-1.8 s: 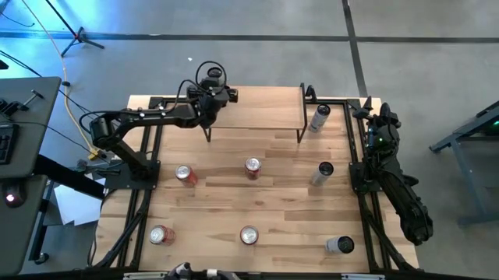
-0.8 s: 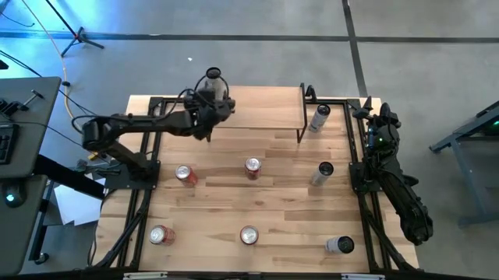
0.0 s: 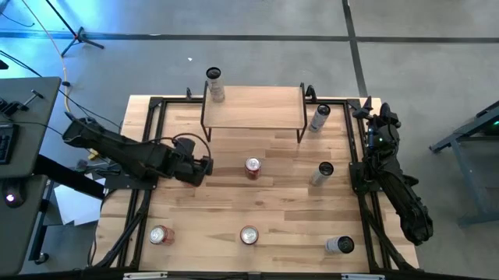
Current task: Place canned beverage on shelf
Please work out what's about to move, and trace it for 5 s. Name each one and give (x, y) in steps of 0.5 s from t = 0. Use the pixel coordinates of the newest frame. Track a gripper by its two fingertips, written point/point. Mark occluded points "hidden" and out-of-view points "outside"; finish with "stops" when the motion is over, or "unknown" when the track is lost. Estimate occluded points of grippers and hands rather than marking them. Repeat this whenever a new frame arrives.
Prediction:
red soda can: (186, 176) hidden hidden hidden hidden hidden hidden hidden hidden (207, 177) (209, 182)
robot's left gripper: (192, 157)/(210, 160) (183, 164)/(202, 163) (175, 170)/(195, 165) (174, 172)/(194, 165) (175, 174)/(194, 166) (177, 173)/(190, 166) (181, 170)/(191, 167) (193, 168)/(203, 169) (200, 167)/(208, 173) (203, 167)/(210, 175) (209, 174)/(213, 184)

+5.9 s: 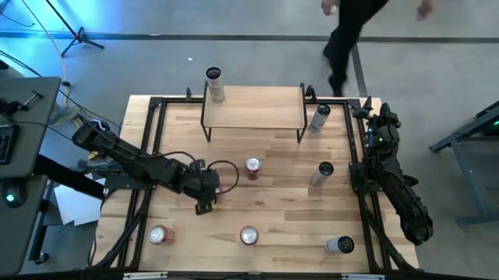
red soda can: (214, 190) (215, 196) (215, 199) (216, 200) (216, 200) (216, 199) (216, 198) (216, 198) hidden hidden (216, 199)
robot's left gripper: (214, 182)/(216, 192) (214, 185)/(214, 195) (217, 191)/(213, 201) (217, 189)/(214, 200) (218, 185)/(214, 201) (217, 184)/(216, 203) (211, 184)/(222, 197) (207, 183)/(222, 190) (208, 189)/(224, 194) (208, 190)/(223, 195) (211, 191)/(222, 198)

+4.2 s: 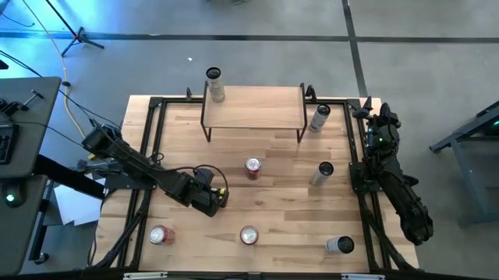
robot's left gripper: (208, 190)/(224, 195) (210, 191)/(222, 196) (214, 191)/(223, 201) (215, 190)/(223, 202) (216, 192)/(223, 204) (217, 192)/(223, 203) (213, 190)/(222, 204) (209, 188)/(221, 204) (203, 190)/(218, 201) (206, 191)/(222, 203) (207, 188)/(223, 200)

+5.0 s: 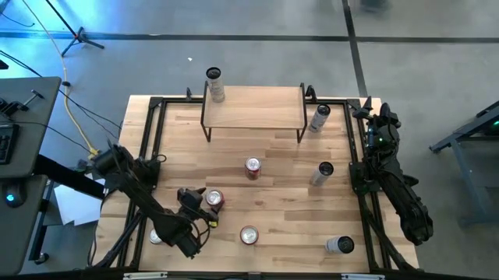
red soda can: (215, 200) (214, 198) (213, 197) (213, 197) (211, 197) (209, 197) (207, 195) (209, 195) (209, 187) (215, 174) (230, 152)
robot's left gripper: (207, 188)/(223, 200) (206, 185)/(222, 196) (210, 184)/(222, 195) (212, 186)/(221, 194) (207, 186)/(220, 195) (202, 188)/(217, 198) (206, 185)/(217, 196) (208, 187)/(217, 196) (210, 180)/(219, 189) (212, 162)/(221, 173) (231, 141)/(239, 154)

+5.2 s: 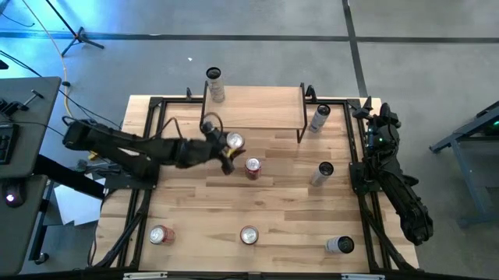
red soda can: (235, 144) (237, 121) (238, 110) (238, 105) (237, 106) stops
robot's left gripper: (236, 132)/(243, 145) (238, 112)/(245, 123) (239, 101)/(245, 112) (239, 95)/(245, 105) (239, 100)/(245, 109) (238, 99)/(248, 111) (235, 99)/(248, 112) (231, 103)/(247, 114) (228, 108)/(246, 116) (226, 114)/(245, 124) (230, 119)/(248, 131)

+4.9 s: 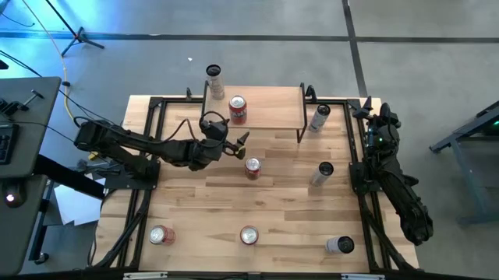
robot's left gripper: (230, 119)/(248, 131) (236, 123)/(252, 134) (227, 119)/(247, 125) (226, 116)/(246, 121) (225, 113)/(245, 118) (224, 109)/(244, 114) (225, 107)/(244, 111) (228, 107)/(240, 110) (230, 109)/(241, 112) (230, 111)/(243, 114) (226, 109)/(246, 113)

